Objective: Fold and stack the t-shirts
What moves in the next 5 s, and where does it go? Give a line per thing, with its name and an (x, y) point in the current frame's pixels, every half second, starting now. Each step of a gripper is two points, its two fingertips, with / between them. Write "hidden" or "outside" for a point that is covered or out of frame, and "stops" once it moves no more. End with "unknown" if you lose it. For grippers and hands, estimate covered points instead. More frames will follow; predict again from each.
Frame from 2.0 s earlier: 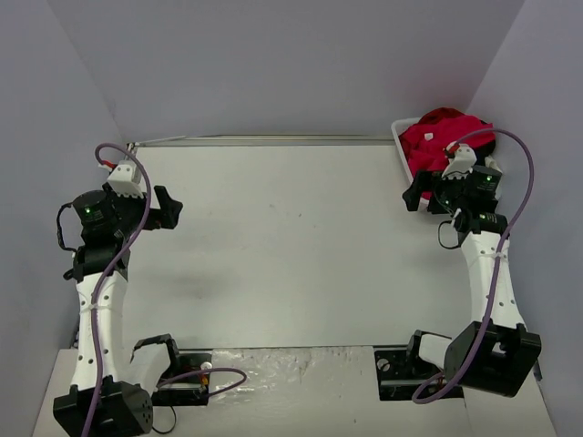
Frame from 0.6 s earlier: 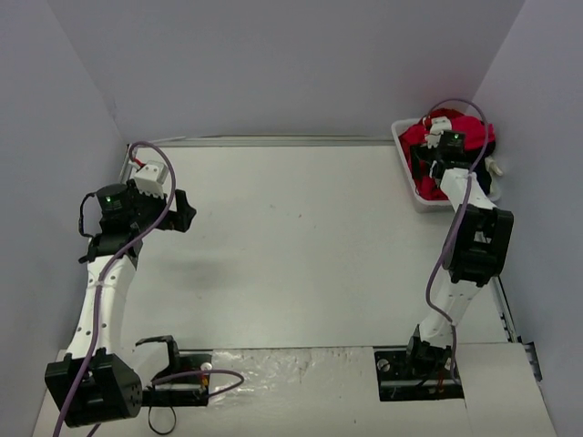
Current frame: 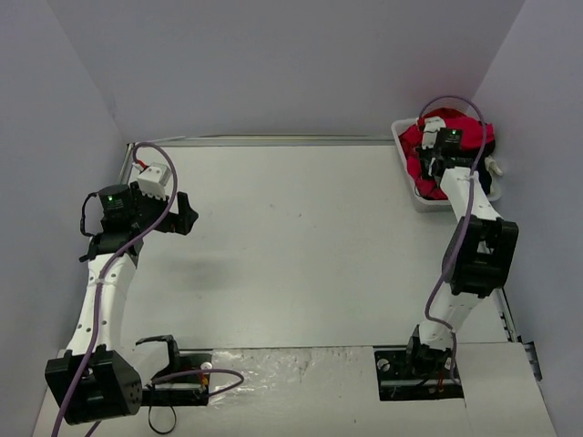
crimson t-shirt: (441, 150) (395, 154) (325, 203) (309, 249) (308, 250) (308, 250) (308, 250) (299, 243) (296, 241) (289, 203) (300, 199)
robot's left gripper: (166, 206)/(197, 214) (167, 207)/(198, 214) (164, 207)/(196, 214) (172, 209)/(202, 218) (220, 222)/(239, 234) (245, 225)/(260, 235) (257, 237)/(259, 238) (247, 211)/(249, 213) (244, 221)/(246, 222) (189, 184)/(191, 185) (147, 163)/(150, 164)
robot's right gripper: (425, 171)/(428, 171) (414, 97)/(417, 96) (337, 170)/(347, 158) (350, 207)/(376, 188) (355, 229)/(380, 210) (356, 235)/(381, 218) (356, 236)/(381, 220) (349, 229)/(372, 213) (331, 224)/(333, 222) (357, 173)/(359, 172) (388, 158)/(390, 157)

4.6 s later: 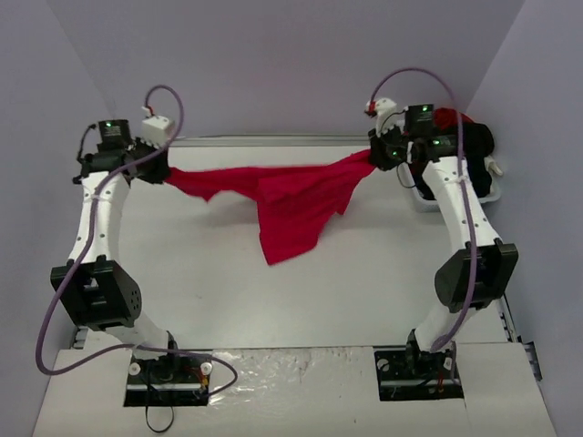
crimson t-shirt: (288, 198) (301, 200) (308, 203) (303, 211) (298, 219) (298, 231) (298, 244) stops
robot's left gripper: (172, 173)/(174, 174) (149, 169)/(152, 170) (153, 180)/(156, 181) (153, 176)/(156, 177) (174, 147)/(176, 148) (270, 134)/(272, 135) (281, 146)/(301, 162) (220, 180)/(243, 194) (251, 230)/(266, 251) (262, 246)/(274, 268) (263, 249)/(275, 270)
robot's right gripper: (368, 161)/(370, 160) (388, 162)/(390, 160) (389, 167)/(391, 166) (391, 164)/(393, 163) (368, 206)/(369, 204) (285, 230)/(286, 228) (287, 238)/(292, 206) (316, 203)/(329, 176) (313, 188)/(327, 168) (311, 198)/(325, 181) (320, 196)/(321, 195)

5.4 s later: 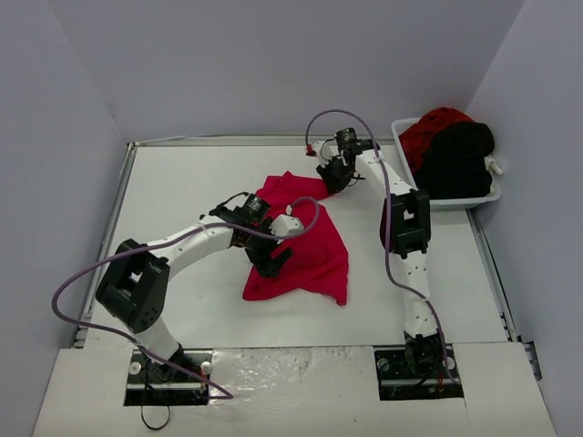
crimson t-shirt: (297, 244) (299, 242) (284, 214) (263, 194) (276, 196) (305, 218) (318, 242) (323, 261) stops
robot's left gripper: (266, 255)/(278, 277) (274, 266)/(276, 269) (214, 190)/(216, 192) (164, 163)/(167, 165) (175, 177)/(178, 179) (249, 227)/(250, 231) (337, 237)/(337, 240) (332, 239)/(337, 264) (265, 214)/(277, 228) (270, 214)/(280, 223) (283, 223)/(287, 226)
robot's right gripper: (328, 194)/(329, 193) (334, 197)/(335, 196) (366, 157)/(367, 156) (412, 123)/(414, 122) (416, 135)/(418, 133) (406, 141)/(408, 140) (385, 145)/(386, 144) (376, 159)/(377, 158) (372, 163)/(374, 162) (371, 172)/(373, 171) (371, 176)/(372, 175)

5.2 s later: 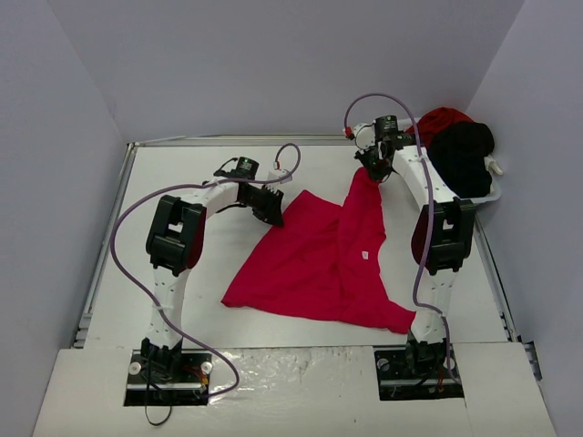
crimson t-shirt: (323, 264) (323, 264) (323, 264) (323, 264) (324, 264) (296, 239) (284, 222) (290, 231) (294, 240) stops
robot's left gripper: (283, 225)/(285, 227) (279, 224)/(286, 229) (279, 220)/(287, 228) (279, 217)/(288, 224) (286, 221)/(287, 223) (259, 206)/(260, 207) (253, 195)/(254, 198) (262, 268)/(265, 285) (271, 221)/(276, 240) (282, 222)/(285, 241) (287, 228)/(289, 246)
robot's right gripper: (371, 179)/(372, 178) (371, 180)/(372, 179) (370, 180)/(372, 179) (369, 186)/(370, 185) (369, 186)/(370, 185) (370, 180)/(371, 179) (384, 159)/(386, 158) (382, 192)/(384, 191) (380, 196)/(381, 195) (380, 202)/(381, 201) (379, 204)/(380, 203)

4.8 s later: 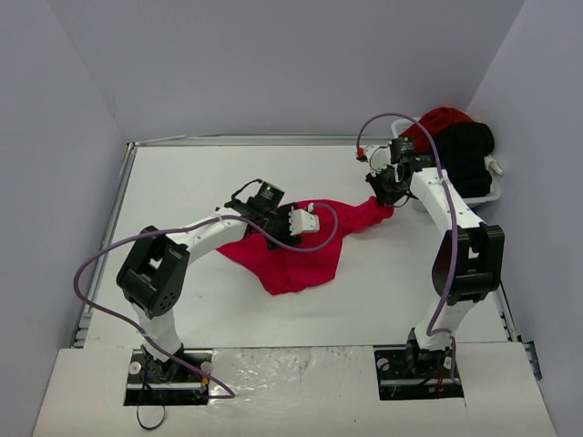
crimson t-shirt: (294, 241) (293, 240) (290, 225) (298, 205) (314, 190) (289, 219) (278, 230) stops
robot's left gripper: (286, 227)/(288, 245) (292, 228)/(293, 230) (223, 180)/(225, 183) (155, 173)/(158, 175) (148, 167)/(151, 168) (157, 199)/(160, 200) (168, 206)/(171, 207) (170, 213)/(173, 214) (171, 215)/(173, 216) stops
robot's right gripper: (379, 204)/(380, 203) (379, 205)/(380, 204) (398, 185)/(399, 184) (413, 150)/(414, 149) (425, 104)/(427, 103) (347, 182)/(348, 181) (364, 184)/(365, 183) (316, 217)/(324, 203) (360, 212)/(375, 196) (355, 221)/(367, 208) (354, 216)/(356, 214)

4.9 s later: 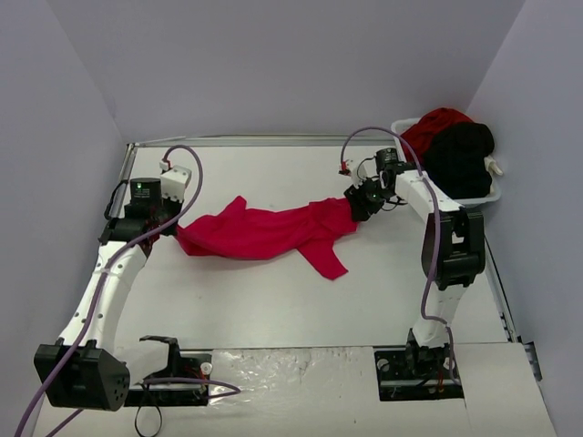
crimson t-shirt: (276, 233) (276, 232) (276, 232) (275, 233) (275, 233) (275, 233) (277, 230) (294, 215) (329, 188) (313, 217) (293, 228)
robot's left gripper: (169, 219)/(172, 219) (168, 219)/(171, 220) (167, 218)/(170, 219) (167, 218)/(170, 219) (167, 220)/(170, 220) (167, 220)/(169, 221) (166, 220)/(169, 221) (167, 176)/(170, 177) (142, 187)/(145, 188) (126, 173)/(130, 173) (167, 163)/(170, 164)
robot's right gripper: (353, 219)/(359, 212) (354, 216)/(355, 215) (353, 216)/(358, 210) (352, 221)/(355, 218) (352, 222)/(357, 217) (348, 229)/(353, 223) (352, 226)/(353, 225) (376, 138)/(378, 137) (419, 136)/(421, 135) (440, 102)/(443, 101) (390, 118)/(392, 117)

